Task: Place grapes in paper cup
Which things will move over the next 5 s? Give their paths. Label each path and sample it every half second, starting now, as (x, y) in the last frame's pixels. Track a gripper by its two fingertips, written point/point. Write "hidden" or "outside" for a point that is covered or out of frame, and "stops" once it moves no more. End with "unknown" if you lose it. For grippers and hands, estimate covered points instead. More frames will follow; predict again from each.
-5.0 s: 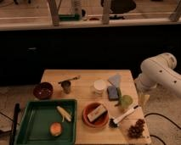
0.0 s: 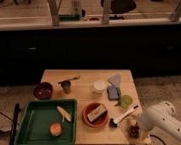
bunch of dark grapes: (136, 129) (136, 129) (136, 129) (134, 127) (133, 125) (131, 122) (130, 118) (129, 115) (127, 111) (126, 108) (125, 104)
robot's right gripper: (141, 139)/(132, 117) (143, 141)/(134, 118) (141, 136)/(137, 125) (140, 130)/(139, 128) (135, 125)/(135, 123) (134, 120)/(133, 119) (136, 119)/(132, 113) (133, 114)/(132, 112) (132, 110)/(131, 108) (130, 107)/(129, 105) (128, 103)/(127, 102)

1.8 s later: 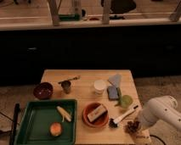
bunch of dark grapes: (133, 126) (132, 123) (131, 119) (129, 116) (128, 112) (127, 109) (125, 105) (123, 103) (120, 102) (118, 100) (115, 99)
robot's right gripper: (137, 126)/(136, 125) (134, 122)/(134, 121) (133, 117)/(131, 114) (133, 115)/(132, 113) (133, 112)/(132, 111) (131, 108)/(130, 106) (128, 105)/(127, 103) (127, 100)/(126, 99) (123, 96)/(122, 95) (120, 92)/(119, 91) (115, 88)/(114, 87)

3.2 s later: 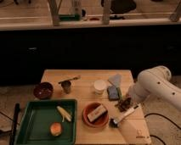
bunch of dark grapes: (125, 104) (122, 103) (119, 101) (117, 99) (114, 98) (111, 96) (109, 95) (106, 93) (103, 92) (101, 90) (98, 89)
robot's right gripper: (128, 103)/(127, 102) (125, 99)/(124, 97) (121, 94)/(120, 93) (117, 90)/(116, 89) (112, 86)/(111, 85) (110, 84)/(109, 83) (108, 83)/(107, 82) (105, 83)/(104, 82) (102, 85)/(101, 83) (102, 87)/(101, 85) (100, 88)/(99, 87)

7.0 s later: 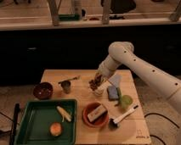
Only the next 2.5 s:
robot's right gripper: (98, 83)/(97, 82) (98, 83)/(97, 82) (99, 83)/(98, 81) (101, 85)/(97, 79) (105, 89)/(95, 74) (106, 89)/(95, 74)

